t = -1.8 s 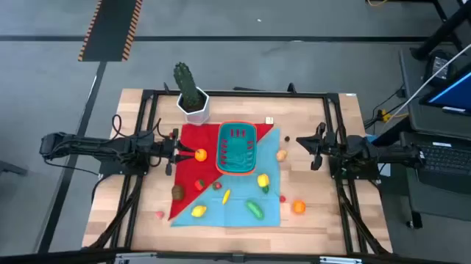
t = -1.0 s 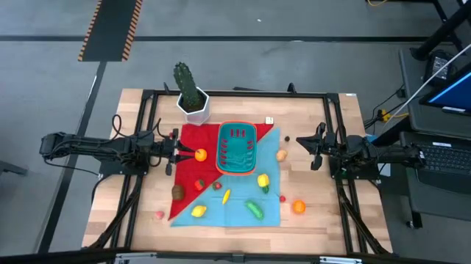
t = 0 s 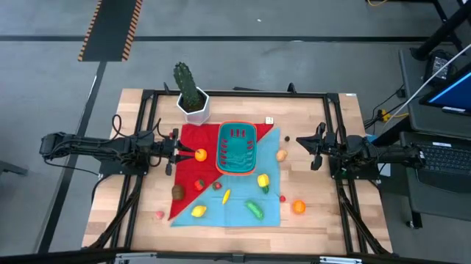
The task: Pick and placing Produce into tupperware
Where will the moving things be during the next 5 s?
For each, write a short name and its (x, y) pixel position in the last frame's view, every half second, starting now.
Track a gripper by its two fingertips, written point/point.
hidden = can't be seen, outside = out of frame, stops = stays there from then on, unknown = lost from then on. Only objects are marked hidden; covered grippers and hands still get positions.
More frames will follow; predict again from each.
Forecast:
robot's left gripper: (195, 152)/(194, 157) (195, 152)/(194, 157) (195, 152)/(194, 157) (195, 152)/(194, 157) (195, 152)/(194, 157) (195, 152)/(194, 157) (195, 152)/(194, 157) (195, 151)/(195, 156) (195, 149)/(194, 154) (195, 142)/(195, 147) (197, 142)/(197, 144)

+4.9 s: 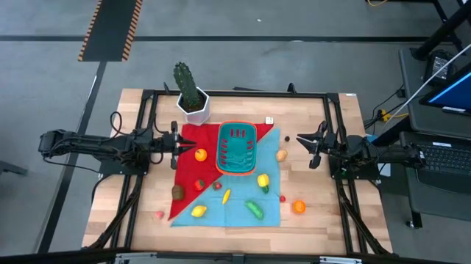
robot's left gripper: (197, 143)/(197, 145) (197, 137)/(197, 137) (197, 135)/(197, 137) (197, 133)/(198, 141) (196, 132)/(199, 144) (199, 138)/(201, 150) (205, 147)/(206, 159) (200, 148)/(202, 159) stops

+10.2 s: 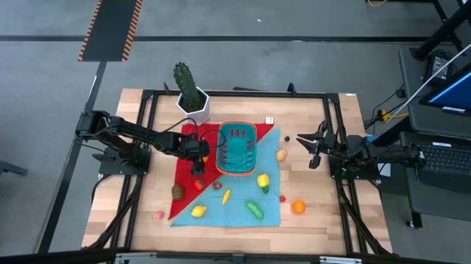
orange toy fruit: (202, 156) (204, 156) (202, 156) (201, 153) (201, 149) (199, 146) (198, 141) (199, 138) (209, 139) (222, 139) (227, 139)
robot's left gripper: (202, 152)/(205, 163) (203, 153)/(205, 163) (201, 153)/(203, 163) (201, 150)/(204, 160) (200, 141)/(203, 152) (200, 141)/(201, 152) (199, 135)/(201, 146) (199, 133)/(201, 144) (209, 134)/(212, 145) (224, 134)/(225, 145) (228, 133)/(229, 144)

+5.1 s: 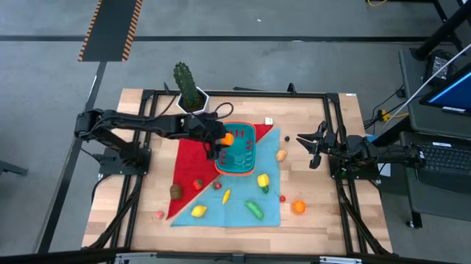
orange toy fruit: (227, 139) (230, 139) (233, 139) (238, 142) (240, 145) (241, 147) (240, 147) stops
robot's left gripper: (228, 134)/(229, 145) (232, 134)/(232, 145) (235, 134)/(235, 145) (240, 137)/(239, 148) (241, 140)/(240, 150) (241, 141)/(240, 152) (241, 142)/(240, 153) (241, 139)/(240, 151) (242, 137)/(241, 149) (234, 136)/(234, 149) (215, 138)/(217, 151)

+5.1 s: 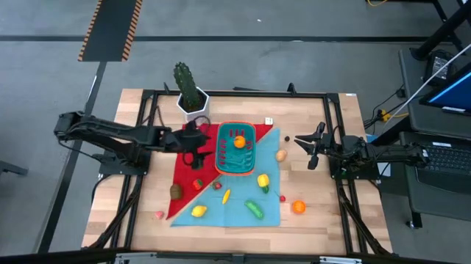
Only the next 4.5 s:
robot's left gripper: (211, 139)/(213, 152) (201, 150)/(203, 162) (181, 139)/(189, 148) (172, 135)/(181, 143) (165, 131)/(176, 136) (168, 128)/(178, 134) (169, 131)/(178, 137) stops

